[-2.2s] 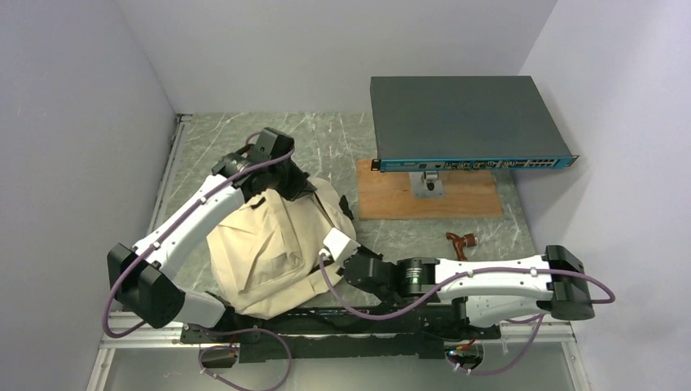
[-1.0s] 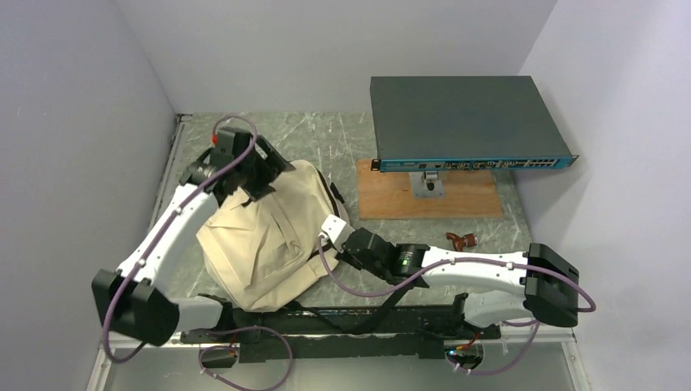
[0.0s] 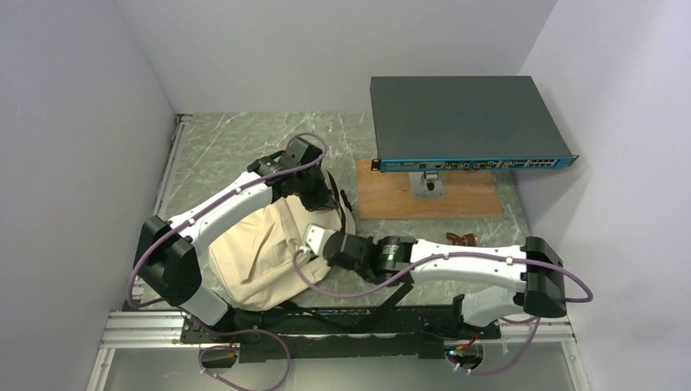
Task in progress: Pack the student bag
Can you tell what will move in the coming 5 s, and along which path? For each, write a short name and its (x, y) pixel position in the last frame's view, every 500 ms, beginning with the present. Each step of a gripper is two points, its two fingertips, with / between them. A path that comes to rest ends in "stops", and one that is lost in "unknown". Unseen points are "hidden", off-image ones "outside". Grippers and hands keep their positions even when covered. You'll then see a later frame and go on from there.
robot's left gripper: (335, 205)/(335, 205) (331, 206)/(331, 206) (326, 208)/(342, 207) (324, 260)/(335, 275) (332, 253)/(348, 263) (323, 258)/(334, 262) (309, 268)/(317, 269) (299, 272)/(306, 271) (325, 251)/(342, 262) (327, 245)/(344, 249) (344, 246)/(353, 248)
robot's right gripper: (350, 245)/(350, 245) (332, 261)/(339, 252) (337, 250)/(362, 239) (345, 232)/(362, 229) (347, 238)/(360, 231) (349, 251)/(357, 243) (363, 238)/(364, 237) (367, 221)/(368, 221) (332, 257)/(339, 250) (361, 220)/(385, 218) (364, 224)/(387, 223)

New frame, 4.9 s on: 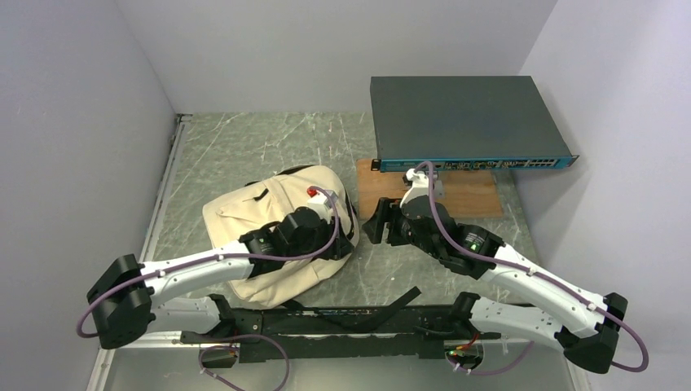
robot's left gripper: (343, 246)/(353, 248) (343, 246)/(343, 246) (340, 252)/(340, 252) (342, 251)/(342, 251) (334, 254)/(334, 254) (313, 259)/(313, 259) (327, 267)/(327, 267) (319, 249)/(334, 254) (332, 242)/(347, 249) (345, 247)/(351, 252) (342, 251)/(344, 252)
robot's right gripper: (364, 225)/(387, 223) (360, 219)/(384, 217) (343, 230)/(366, 230) (340, 227)/(357, 228) (347, 221)/(348, 221) (344, 217)/(344, 217) (344, 218)/(365, 216) (346, 236)/(358, 236) (355, 240)/(355, 240) stops

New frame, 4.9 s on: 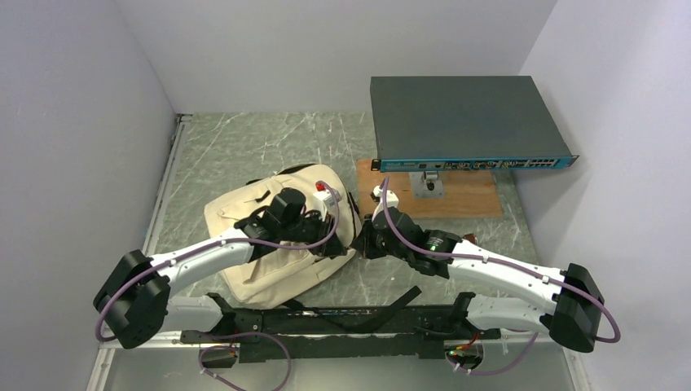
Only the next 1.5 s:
robot's left gripper: (344, 251)/(346, 252) (339, 251)/(339, 251) (320, 260)/(320, 260) (299, 254)/(314, 260)
robot's right gripper: (354, 243)/(355, 243) (354, 243)/(354, 242) (359, 237)/(360, 237) (357, 232)/(380, 224)

